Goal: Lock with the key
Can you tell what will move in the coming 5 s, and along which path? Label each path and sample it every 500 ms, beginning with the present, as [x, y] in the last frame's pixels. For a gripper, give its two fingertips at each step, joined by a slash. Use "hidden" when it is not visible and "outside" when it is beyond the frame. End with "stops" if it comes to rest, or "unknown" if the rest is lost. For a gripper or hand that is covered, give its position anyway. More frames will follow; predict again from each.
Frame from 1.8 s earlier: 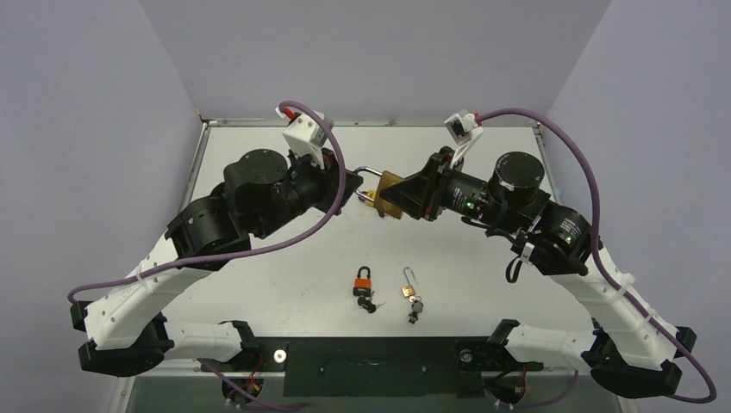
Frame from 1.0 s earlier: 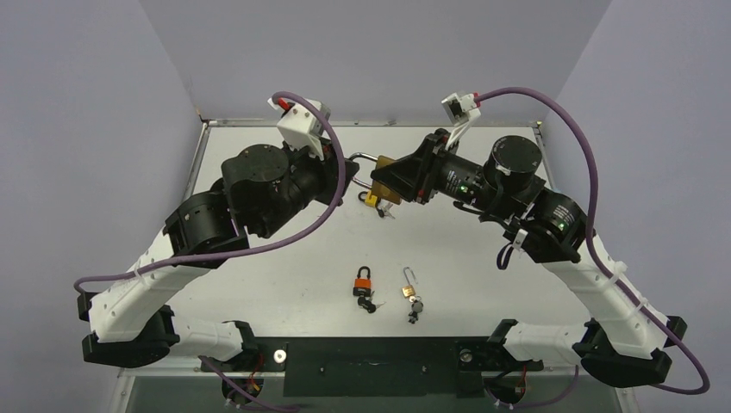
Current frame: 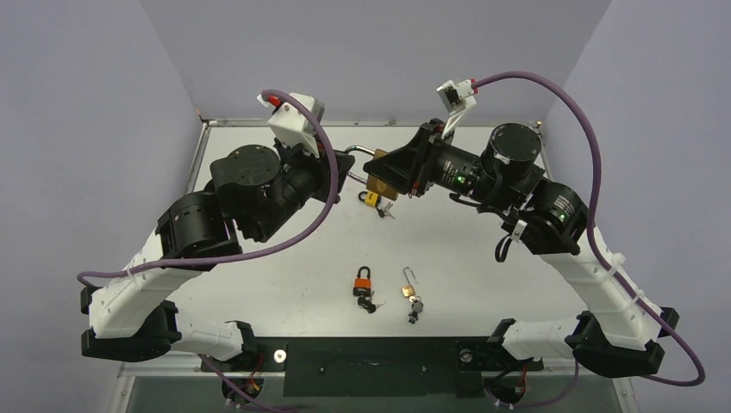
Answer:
large brass padlock: [372, 170] [355, 161] [341, 154] [340, 154] [342, 152] [344, 150] [346, 148] [343, 168] [353, 189] [379, 225] [407, 257]
small long-shackle brass padlock with keys: [411, 292] [411, 292] [411, 292] [411, 292] [411, 292] [411, 292] [411, 292] [411, 292] [411, 292] [419, 315] [436, 366]
robot's left gripper: [365, 165]/[365, 165] [349, 155]/[349, 155] [330, 150]/[331, 150] [328, 151]/[329, 151] [336, 144]/[336, 144] [335, 140]/[335, 140] [338, 152]/[339, 152] [336, 177]/[337, 178] [340, 186]/[342, 187] [352, 221]/[354, 222] [406, 214]/[406, 214]
robot's right gripper: [357, 161]/[359, 160] [341, 151]/[343, 150] [323, 147]/[325, 145] [321, 146]/[323, 144] [325, 137]/[328, 136] [323, 133]/[325, 131] [324, 139]/[326, 137] [321, 165]/[322, 163] [327, 176]/[329, 174] [351, 209]/[355, 208] [382, 159]/[393, 162]

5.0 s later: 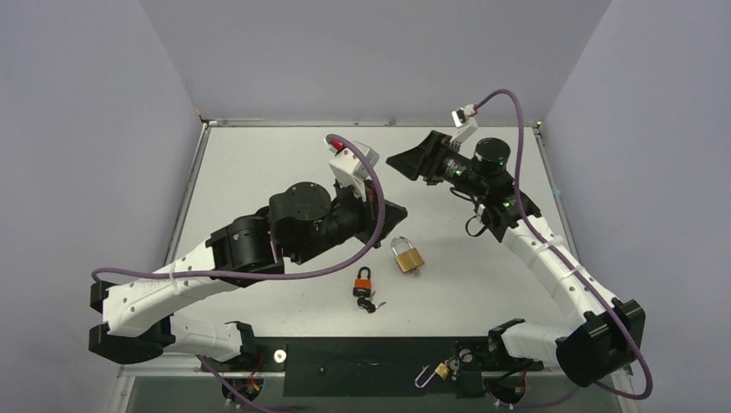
large brass padlock: [408, 257] [411, 258] [413, 259] [413, 260] [413, 260] [412, 259] [410, 258] [400, 248] [386, 234] [380, 212] [382, 202]
small silver key: [417, 273] hidden hidden hidden hidden hidden hidden hidden [394, 238] [396, 217] [407, 207]
robot's left gripper: [407, 212]/[407, 212] [393, 240]/[403, 244] [379, 255]/[390, 258] [374, 249]/[385, 250] [380, 251]/[391, 250] [378, 257]/[389, 256] [389, 257]/[396, 256] [396, 253]/[396, 253] [385, 227]/[386, 227] [373, 205]/[373, 205] [369, 195]/[370, 195]
robot's right gripper: [388, 156]/[400, 159] [429, 218]/[446, 227] [418, 253]/[439, 259] [409, 245]/[428, 248] [407, 255]/[427, 256] [407, 255]/[420, 256] [406, 259]/[418, 261] [405, 255]/[417, 258] [405, 222]/[421, 225] [417, 197]/[425, 195] [420, 194]/[417, 186]

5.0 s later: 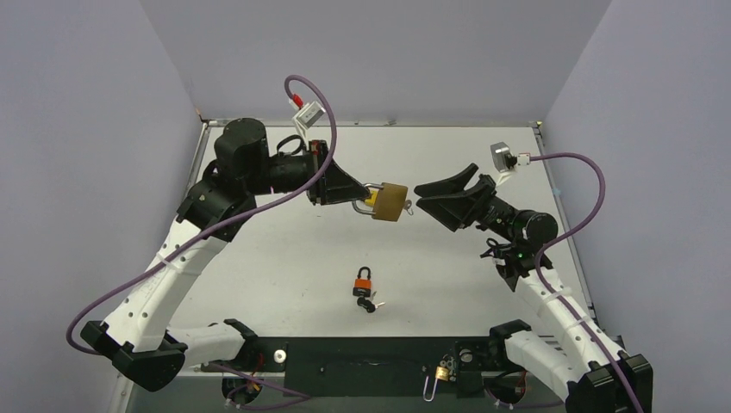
large brass padlock: [383, 201] [385, 195] [377, 186] [394, 210] [414, 232] [428, 239] [425, 244] stops
small silver key: [408, 206] [410, 201] [411, 193] [436, 203] [452, 225] [459, 246] stops
robot's left gripper: [369, 192]/[370, 192] [372, 186]/[372, 186] [363, 178]/[363, 178] [378, 189]/[378, 189] [421, 238]/[422, 238] [425, 225]/[433, 223] [403, 210]/[415, 211] [407, 296]/[419, 306] [424, 358]/[433, 373] [442, 349]/[449, 359] [445, 354]/[449, 360]
robot's right gripper: [419, 196]/[416, 187] [408, 199]/[407, 195] [412, 196]/[412, 196] [436, 194]/[436, 194] [460, 231]/[460, 231] [454, 237]/[465, 242] [448, 229]/[467, 238] [445, 228]/[464, 237] [459, 221]/[477, 233] stops

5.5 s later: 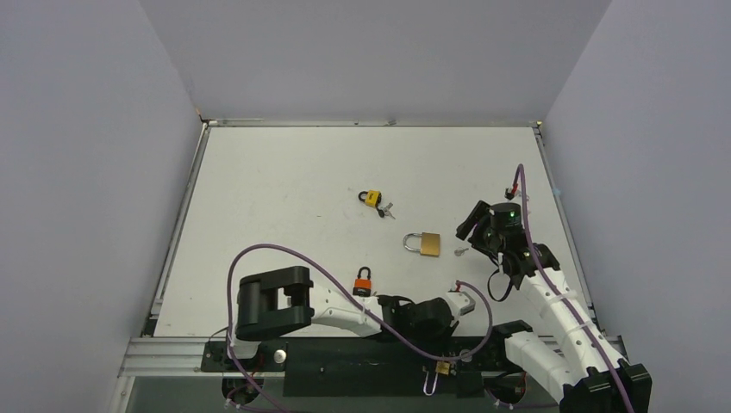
small long-shackle brass padlock with keys: [439, 372] [436, 361] [436, 359] [437, 359] [430, 340] [412, 292] [402, 264] [402, 264] [399, 262] [399, 250] [399, 238]
robot's left gripper: [448, 348]/[448, 348] [435, 317]/[435, 317] [430, 337]/[434, 341] [433, 341]/[435, 343] [426, 329]/[426, 329] [411, 275]/[411, 275] [407, 241]/[414, 245] [370, 231]/[379, 233] [341, 233]/[351, 233] [338, 241]/[347, 241] [349, 246]/[358, 246]
robot's right gripper: [460, 227]/[478, 238] [456, 231]/[474, 242] [453, 244]/[470, 254] [453, 243]/[471, 253] [452, 243]/[470, 253] [443, 246]/[461, 254] [434, 255]/[453, 262] [398, 251]/[416, 252] [389, 256]/[400, 257] [390, 256]/[400, 258] [391, 248]/[398, 250]

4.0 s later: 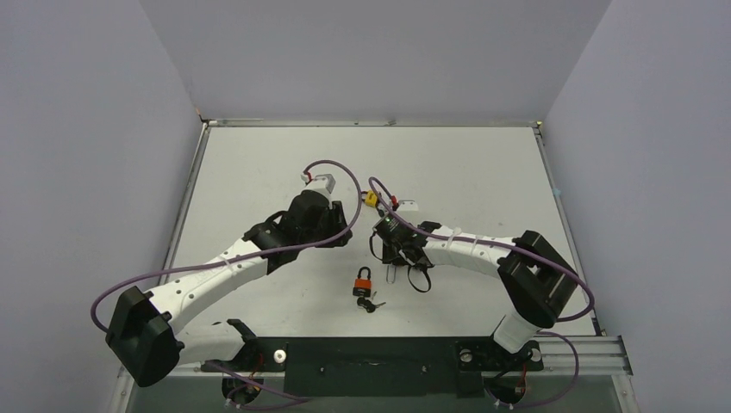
small long-shackle brass padlock with keys: [399, 262] [399, 250] [399, 238] [399, 226] [397, 226] [395, 226] [395, 221] [392, 213] [379, 202] [375, 213] [383, 235]
robot's left gripper: [341, 233]/[350, 233] [338, 241]/[347, 241] [350, 246]/[359, 246] [378, 244]/[387, 248] [384, 230]/[393, 235] [386, 232]/[390, 234] [388, 231]/[388, 231] [388, 224]/[388, 224] [373, 207]/[373, 207] [364, 225]/[364, 225] [367, 243]/[367, 243]
robot's right gripper: [389, 256]/[400, 257] [390, 256]/[400, 258] [391, 247]/[398, 249] [394, 215]/[400, 219] [392, 213]/[397, 218] [392, 213]/[397, 217] [394, 211]/[399, 216] [401, 202]/[411, 209] [405, 202]/[424, 208] [403, 199]/[425, 193] [399, 215]/[413, 198]

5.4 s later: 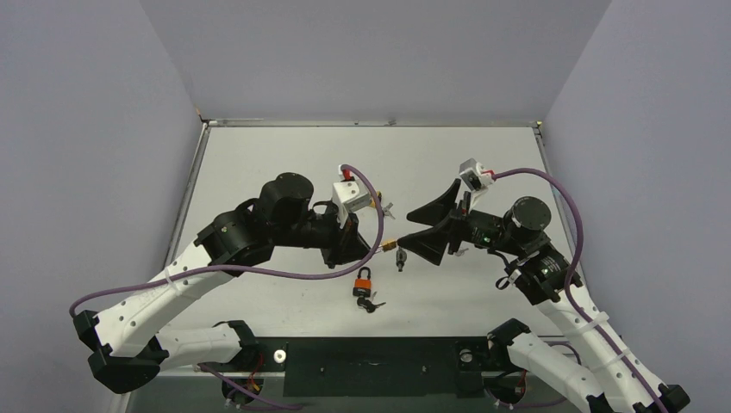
small long-shackle brass padlock with keys: [389, 248] [392, 251] [396, 249] [397, 246] [397, 244] [397, 242] [399, 231] [400, 216] [400, 206] stops
robot's left gripper: [373, 254]/[373, 254] [377, 257]/[377, 257] [381, 257]/[381, 257] [383, 252]/[383, 252] [382, 252]/[382, 252] [383, 249]/[383, 249] [372, 216]/[378, 225] [368, 199]/[373, 206] [372, 200]/[374, 206] [373, 201]/[374, 202] [376, 200]/[376, 200]
robot's right gripper: [398, 236]/[405, 215] [389, 249]/[391, 226] [393, 252]/[392, 227] [395, 248]/[394, 227] [395, 244]/[395, 234] [395, 240]/[395, 237] [397, 222]/[398, 221] [403, 207]/[403, 205] [401, 197]/[402, 196] stops

